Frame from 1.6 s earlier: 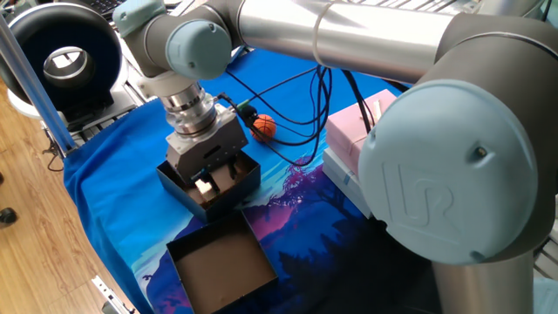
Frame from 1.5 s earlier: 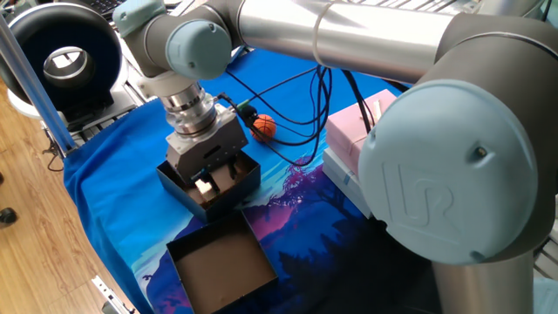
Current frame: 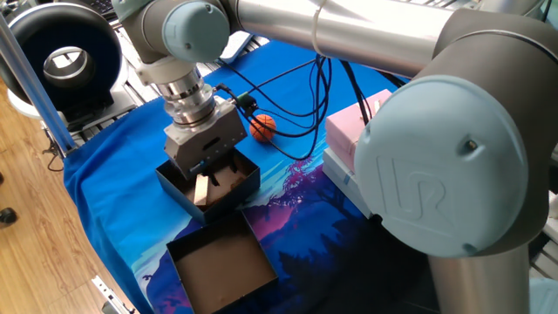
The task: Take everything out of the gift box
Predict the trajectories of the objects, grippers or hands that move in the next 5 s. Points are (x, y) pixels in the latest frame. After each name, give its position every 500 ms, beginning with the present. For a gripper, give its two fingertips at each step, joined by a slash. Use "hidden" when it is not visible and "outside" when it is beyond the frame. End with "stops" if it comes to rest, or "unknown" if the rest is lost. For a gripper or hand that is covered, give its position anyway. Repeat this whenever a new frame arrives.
small wooden cube: (237, 183) (238, 183) (240, 183) (240, 183) (240, 183) (244, 170) (248, 154) (253, 138) (270, 147) (277, 162) (279, 169)
small orange basketball: (262, 128) (262, 128) (262, 128) (262, 128) (262, 128) (262, 128) (262, 128) (262, 128) (261, 125) (249, 116) (237, 106)
gripper: (218, 183)/(236, 171) (228, 185)/(245, 172) (232, 186)/(249, 173) (237, 183)/(245, 177) (239, 181)/(242, 179) (234, 174)/(237, 172) (235, 155)/(238, 153) (252, 128)/(255, 126) (260, 119)/(273, 107) (253, 120)/(267, 99) (241, 124)/(259, 104)

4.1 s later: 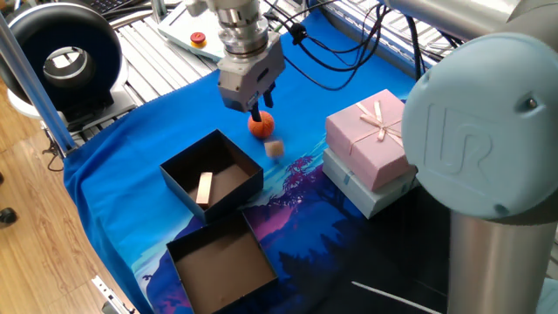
small wooden cube: (274, 148) (278, 166) stops
small orange basketball: (261, 125) (246, 114) (235, 105) hidden hidden hidden hidden hidden hidden hidden hidden
gripper: (260, 120)/(272, 107) (251, 120)/(266, 99) (240, 125)/(259, 106) (214, 155)/(230, 142) (210, 163)/(218, 157) (197, 155)/(215, 145) (195, 161)/(215, 153) (195, 172)/(216, 166) (202, 185)/(223, 181) (213, 188)/(216, 188) (206, 190)/(210, 189)

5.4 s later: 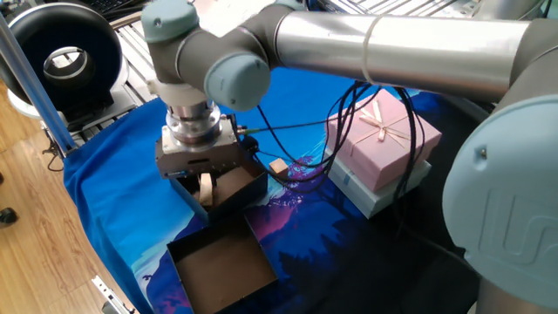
long wooden block: (206, 189) (214, 163) (241, 120) (258, 103) stops
gripper: (208, 186)/(211, 186) (214, 164)/(217, 164) (242, 113)/(245, 112) (252, 90)/(267, 79) (242, 84)/(264, 55) (219, 87)/(234, 63) (203, 116)/(217, 102) (201, 154)/(210, 148) (203, 167)/(212, 161) stops

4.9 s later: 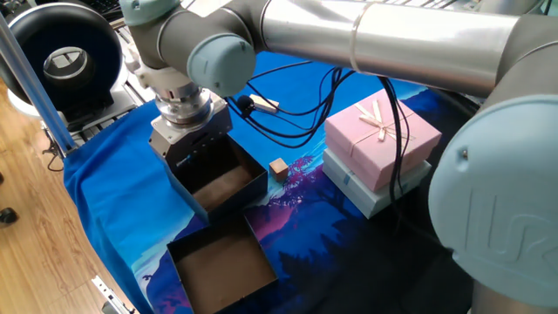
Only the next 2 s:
gripper: (202, 165)/(211, 159) (208, 162)/(211, 160) (212, 159)/(215, 157) (214, 153)/(217, 151) (215, 132)/(218, 131)

